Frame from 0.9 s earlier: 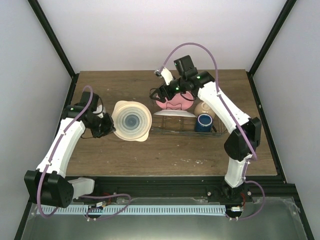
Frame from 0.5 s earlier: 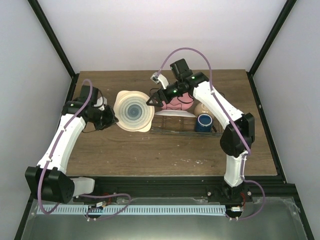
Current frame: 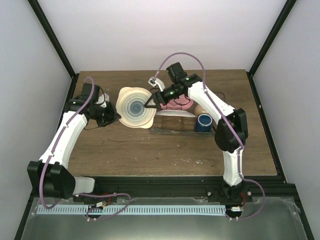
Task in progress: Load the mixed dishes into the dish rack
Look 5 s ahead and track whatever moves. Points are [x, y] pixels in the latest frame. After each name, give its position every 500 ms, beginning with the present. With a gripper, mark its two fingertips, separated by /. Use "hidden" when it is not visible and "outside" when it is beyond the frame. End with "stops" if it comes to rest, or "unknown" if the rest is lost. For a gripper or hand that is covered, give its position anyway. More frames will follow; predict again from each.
cream plate with blue rings: [136, 107] [137, 106] [137, 105] [139, 106] [147, 115] [157, 130] [168, 133] [174, 126] [176, 119] [174, 120] [174, 121]
robot's left gripper: [120, 118]/[120, 117] [121, 117]/[121, 116] [120, 116]/[126, 112] [112, 112]/[125, 103] [116, 115]/[128, 107] [112, 117]/[125, 109] [107, 115]/[121, 107] [107, 118]/[121, 110] stops
robot's right gripper: [145, 107]/[150, 103] [144, 102]/[145, 101] [142, 102]/[144, 101] [146, 101]/[148, 99] [151, 105]/[154, 102] [159, 116]/[162, 113] [170, 127]/[173, 123] [176, 122]/[178, 117] [178, 110]/[179, 106] [176, 115]/[176, 110] [174, 116]/[175, 112]

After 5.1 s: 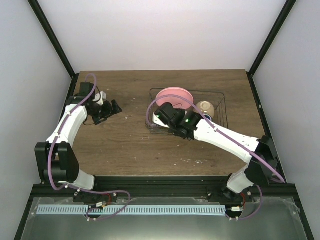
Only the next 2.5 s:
robot's left gripper: [107, 119]/[121, 111] [107, 119]/[121, 111] [107, 119]/[122, 111] [107, 117]/[122, 109] [108, 103]/[122, 95] [101, 95]/[116, 87]
robot's right gripper: [175, 118]/[175, 113] [176, 119]/[176, 115] [175, 118]/[176, 110] [167, 114]/[171, 102] [166, 80]/[183, 67] [218, 71]/[237, 74]

